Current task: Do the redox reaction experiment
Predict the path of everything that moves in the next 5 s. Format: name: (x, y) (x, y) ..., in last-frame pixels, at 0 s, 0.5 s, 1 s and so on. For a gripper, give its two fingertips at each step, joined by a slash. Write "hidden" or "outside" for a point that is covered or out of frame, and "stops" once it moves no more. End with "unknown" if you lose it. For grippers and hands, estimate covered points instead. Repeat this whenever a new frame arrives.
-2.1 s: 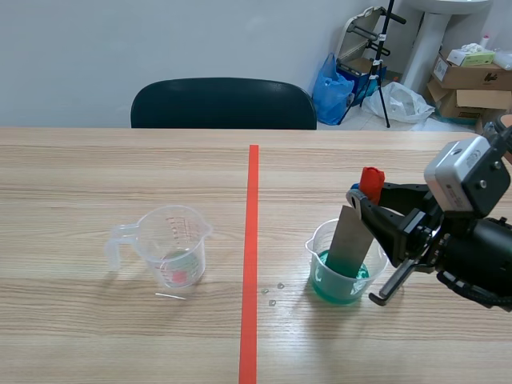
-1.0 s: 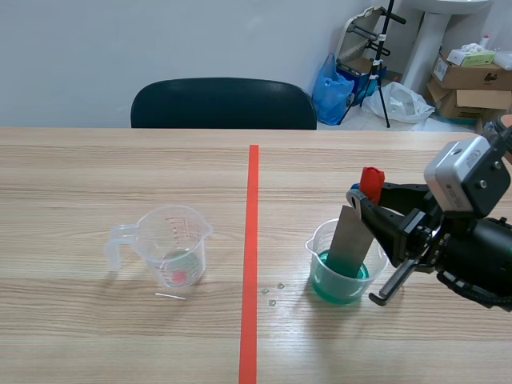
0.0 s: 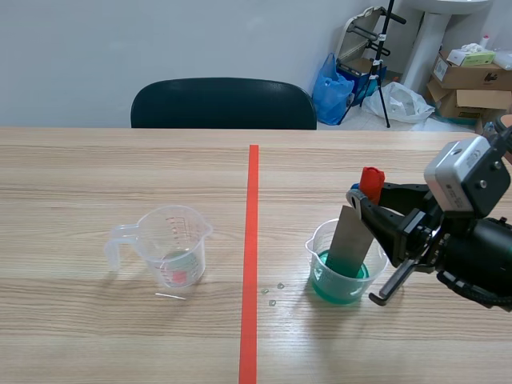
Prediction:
metal plate with red handle: (354, 228) (354, 228) (354, 228) (354, 228) (354, 228) (354, 228) (359, 220) (363, 213) (374, 190) (381, 157) (394, 140)
robot's right gripper: (357, 190)/(358, 189) (357, 190)/(358, 189) (357, 190)/(358, 189) (357, 190)/(358, 189) (357, 190)/(358, 189) (357, 190)/(358, 189) (357, 190)/(358, 189) (368, 174)/(370, 173) (379, 141)/(380, 140) (386, 96)/(388, 95) (397, 77)/(399, 76)

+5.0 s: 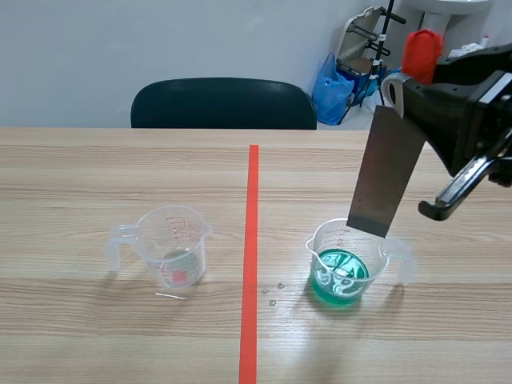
robot's left gripper: outside outside outside outside outside outside outside outside outside outside (84, 210)/(84, 210)

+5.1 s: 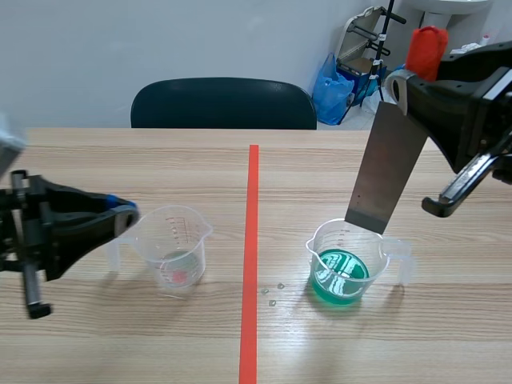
robot's left gripper: (124, 204)/(124, 204) (255, 202)/(255, 202) (310, 199)/(310, 199) (313, 200)/(313, 200) (294, 199)/(294, 199) (91, 218)/(91, 218) outside outside outside outside outside

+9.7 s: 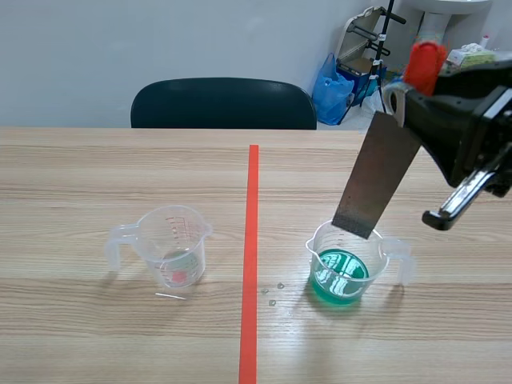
metal plate with red handle: (388, 146) (375, 187) (357, 218) stops
robot's right gripper: (398, 89)/(400, 87) (377, 135)/(378, 134) (360, 175)/(361, 174) (356, 180)/(358, 179) stops

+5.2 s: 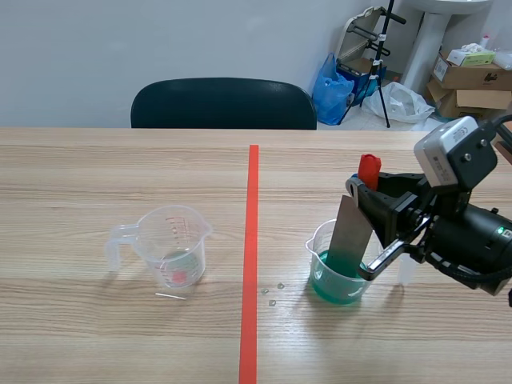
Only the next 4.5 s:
metal plate with red handle: (354, 221) (354, 221) (354, 221) (354, 221) (355, 219) (356, 210) (374, 174) (377, 150) (381, 139) (385, 128)
robot's right gripper: (356, 180)/(358, 179) (356, 180)/(358, 179) (356, 180)/(358, 179) (356, 180)/(358, 179) (356, 180)/(358, 179) (361, 165)/(362, 164) (377, 121)/(379, 119) (382, 91)/(384, 90) (391, 59)/(393, 57) (391, 60)/(393, 58)

